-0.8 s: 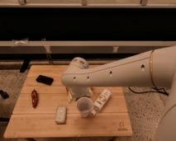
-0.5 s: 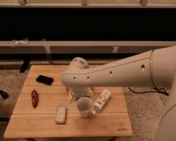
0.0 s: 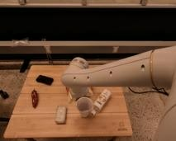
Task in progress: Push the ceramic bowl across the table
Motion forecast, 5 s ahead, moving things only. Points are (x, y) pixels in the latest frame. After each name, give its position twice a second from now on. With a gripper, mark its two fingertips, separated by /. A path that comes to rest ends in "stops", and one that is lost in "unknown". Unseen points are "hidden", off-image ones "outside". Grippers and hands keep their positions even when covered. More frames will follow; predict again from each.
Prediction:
orange ceramic bowl: (79, 86) (79, 86) (79, 86) (79, 86) (79, 86) (79, 86) (79, 86) (80, 86) (81, 85) (84, 83) (87, 81)
robot's right gripper: (71, 102)/(91, 94) (71, 102)/(91, 94) (71, 102)/(91, 94) (71, 101)/(91, 93) (69, 90)/(88, 82) (68, 86)/(85, 80) (69, 85)/(85, 79) (71, 85)/(86, 80) (73, 86)/(88, 81) (76, 83)/(91, 79) (80, 80)/(94, 77)

